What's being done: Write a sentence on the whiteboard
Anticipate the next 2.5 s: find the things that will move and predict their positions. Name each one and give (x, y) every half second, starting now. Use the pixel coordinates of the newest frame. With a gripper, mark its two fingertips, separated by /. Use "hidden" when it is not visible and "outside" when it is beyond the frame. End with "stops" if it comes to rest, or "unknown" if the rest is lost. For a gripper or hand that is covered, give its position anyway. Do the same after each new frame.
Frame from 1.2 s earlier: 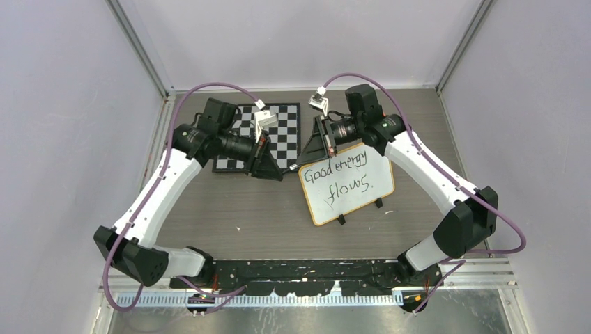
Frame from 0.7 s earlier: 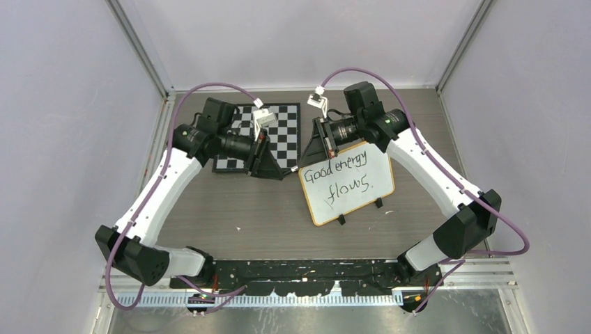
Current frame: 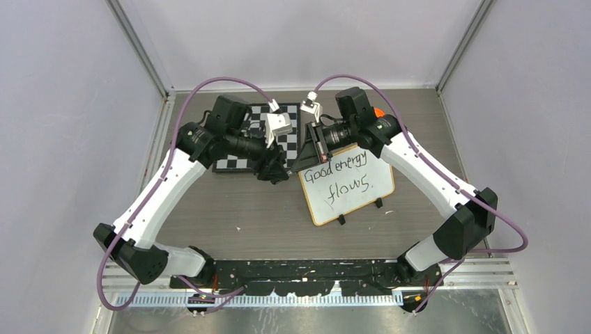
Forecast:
black and white marker: (294, 171) (285, 166) (252, 192) (244, 203) stops
robot's left gripper: (285, 163)/(289, 176) (280, 170)/(280, 171) (244, 197)/(244, 197) (236, 206)/(237, 207) (233, 197)/(239, 212) (214, 138)/(232, 150)
robot's right gripper: (292, 170)/(293, 170) (295, 161)/(300, 162) (348, 136)/(359, 141) (380, 149)/(397, 152) (387, 149)/(405, 152) (413, 137)/(433, 141)

